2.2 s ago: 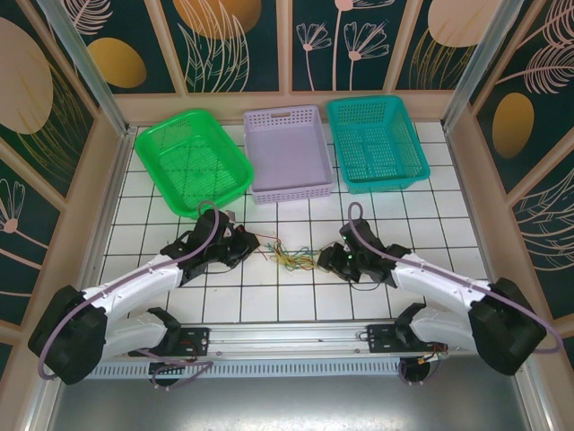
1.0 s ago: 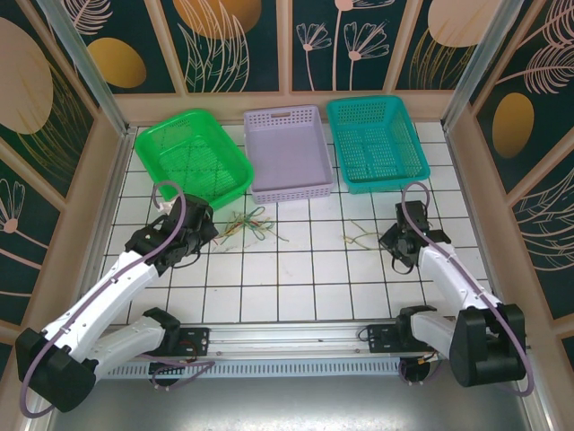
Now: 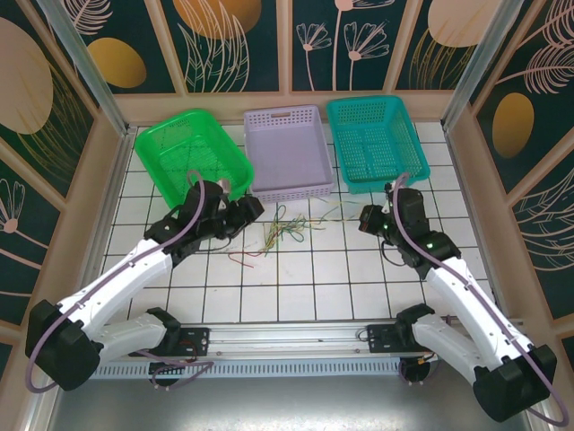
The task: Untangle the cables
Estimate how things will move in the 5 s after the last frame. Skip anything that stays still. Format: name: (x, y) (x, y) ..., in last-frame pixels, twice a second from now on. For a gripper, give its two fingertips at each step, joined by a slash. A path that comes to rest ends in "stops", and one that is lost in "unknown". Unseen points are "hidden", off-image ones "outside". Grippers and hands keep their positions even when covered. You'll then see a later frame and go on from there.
yellow-green cable: (338, 211) (333, 189) (327, 167) (324, 163) (323, 163) (319, 166) (320, 164) (326, 163) (336, 175) (339, 172) (335, 186)
robot's left gripper: (250, 219)/(262, 209) (280, 187)/(287, 179) (292, 179)/(301, 171) (293, 179)/(296, 177) (291, 181)/(292, 181) (284, 180)/(295, 173) (291, 175)/(291, 175) (310, 200)/(310, 200) (340, 215)/(340, 215) (311, 182)/(328, 178) (313, 174)/(320, 155)
robot's right gripper: (365, 212)/(365, 212) (361, 172)/(361, 172) (351, 167)/(351, 168) (348, 170)/(348, 170) (348, 170)/(348, 170) (344, 171)/(344, 171) (345, 170)/(345, 171) (349, 146)/(349, 146) (340, 143)/(341, 143) (350, 140)/(351, 140) (339, 152)/(339, 152)

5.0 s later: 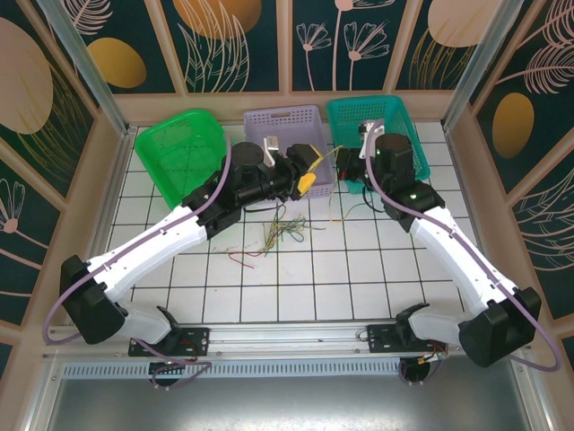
yellow-green cable: (335, 186) (332, 196) (320, 198) (310, 194) (299, 190) (303, 192) (307, 188) (305, 196) (300, 194) (306, 162) (302, 141)
robot's left gripper: (313, 174)/(320, 155) (319, 179)/(320, 156) (309, 167)/(309, 158) (306, 157)/(307, 156) (307, 154)/(307, 153) (308, 152)/(308, 151) (298, 135)/(298, 134) (304, 143)/(304, 143) (291, 134)/(301, 133) (231, 115)/(260, 102) (220, 161)/(240, 146)
robot's right gripper: (339, 151)/(340, 151) (330, 162)/(330, 162) (321, 173)/(321, 172) (315, 177)/(321, 174) (305, 186)/(326, 176) (304, 174)/(305, 173) (308, 184)/(308, 184) (300, 202)/(300, 202) (297, 210)/(297, 210) (308, 176)/(309, 176) (303, 147)/(303, 147)

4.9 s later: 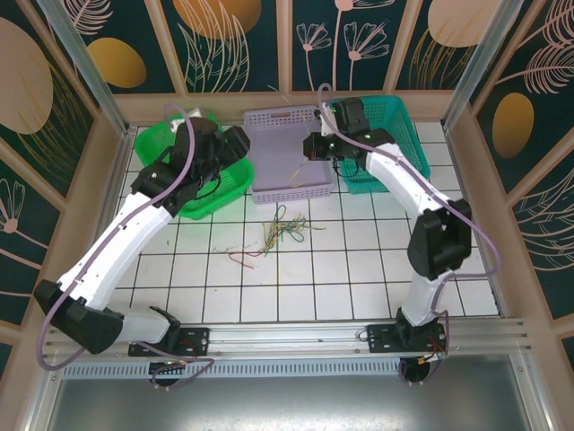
yellow-green cable: (302, 139) (300, 150) stops
green cable: (290, 230) (290, 230) (290, 230) (290, 230) (290, 230) (291, 232) (298, 242) (310, 242) (318, 242) (323, 243) (329, 244)
tangled multicolored cable bundle: (274, 236) (274, 236) (274, 236) (274, 236) (274, 236) (274, 237) (282, 240) (304, 234) (315, 232) (319, 234) (324, 235)
robot's left gripper: (217, 151)/(240, 136) (223, 182)/(237, 168) (226, 192)/(240, 178) (245, 233)/(254, 221) (267, 239)/(276, 219) (272, 239)/(280, 221) (275, 239)/(284, 225) (279, 237)/(280, 237) (272, 233)/(281, 223) (325, 236)/(331, 226) (328, 235)/(330, 232)
robot's right gripper: (305, 150)/(305, 150) (305, 161)/(306, 160) (301, 153)/(314, 151) (324, 197)/(334, 205) (309, 221)/(313, 236) (314, 226)/(314, 228) (323, 229)/(323, 229) (345, 222)/(345, 222) (360, 216)/(360, 216) (356, 220)/(356, 220) (357, 219)/(357, 220)

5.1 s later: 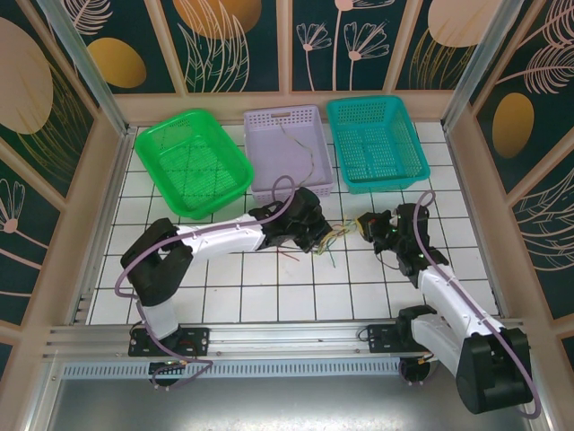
green cable: (330, 244) (335, 247) (341, 252) (342, 252) (343, 252) (342, 252) (340, 242) (333, 206) (330, 206) (325, 205) (325, 199)
tangled multicolored cable bundle: (325, 235) (326, 221) (311, 224) (288, 237) (282, 239) stops
robot's left gripper: (329, 232)/(329, 232) (309, 235)/(309, 234) (284, 229)/(285, 229) (251, 247)/(252, 247) (252, 249)/(257, 247) (255, 248)/(272, 240) (274, 233)/(293, 224) (299, 213)/(307, 192) (311, 207)/(312, 198) (310, 198)/(310, 197) (312, 185)/(312, 184)
robot's right gripper: (357, 219)/(357, 219) (377, 198)/(377, 198) (383, 186)/(383, 186) (339, 228)/(343, 237) (359, 244)/(364, 257) (358, 250)/(359, 258) (356, 240)/(356, 241) (349, 207)/(349, 207) (347, 206)/(347, 206) stops

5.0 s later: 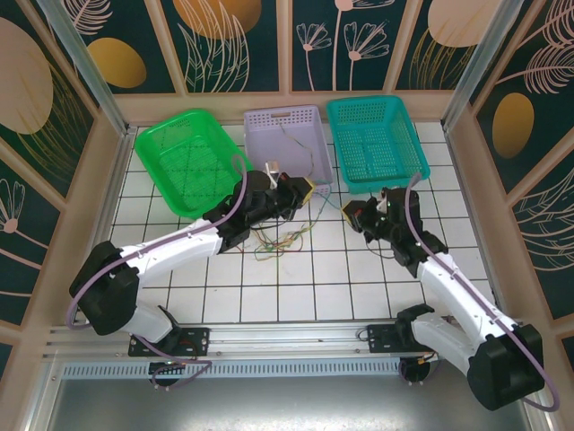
green cable: (325, 199) (326, 194) (327, 188) (329, 187) (332, 191) (332, 192) (335, 198) (340, 205) stops
robot's left gripper: (312, 185)/(313, 184) (320, 178)/(321, 177) (320, 170)/(320, 170) (326, 179)/(326, 179) (327, 190)/(328, 190) (323, 189)/(323, 189) (327, 194)/(328, 194) (333, 205)/(333, 205) stops
robot's right gripper: (343, 209)/(343, 209) (333, 218)/(333, 218) (359, 192)/(358, 206) (333, 169)/(327, 187) (338, 164)/(331, 183) (340, 179)/(332, 200) (339, 171)/(333, 187) (352, 154)/(351, 155) (348, 137)/(349, 147) (343, 192)/(340, 209) (339, 184)/(337, 197)

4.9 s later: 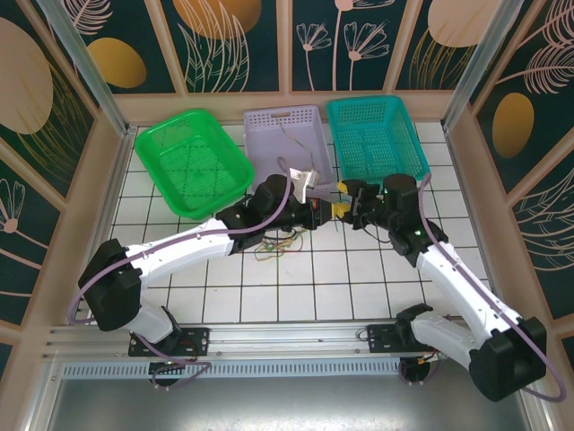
green cable: (338, 207) (340, 201) (338, 190) (335, 182) (335, 173) (343, 156) (351, 139) (348, 141) (345, 147) (327, 171) (323, 173)
robot's left gripper: (334, 208)/(334, 208) (336, 204)/(336, 204) (336, 200)/(348, 201) (319, 204)/(333, 210) (322, 187)/(338, 196) (329, 196)/(330, 197) (337, 215)/(337, 215) (327, 215)/(338, 223) (318, 169)/(336, 179) (337, 180)/(337, 181) (303, 161)/(304, 162)
robot's right gripper: (338, 187)/(336, 202) (341, 181)/(341, 181) (339, 160)/(339, 161) (344, 161)/(344, 161) (341, 162)/(341, 163) (352, 151)/(352, 152) (353, 124)/(353, 124) (352, 115)/(353, 115) (344, 131)/(344, 131) (331, 142)/(331, 143) (337, 124)/(347, 137)

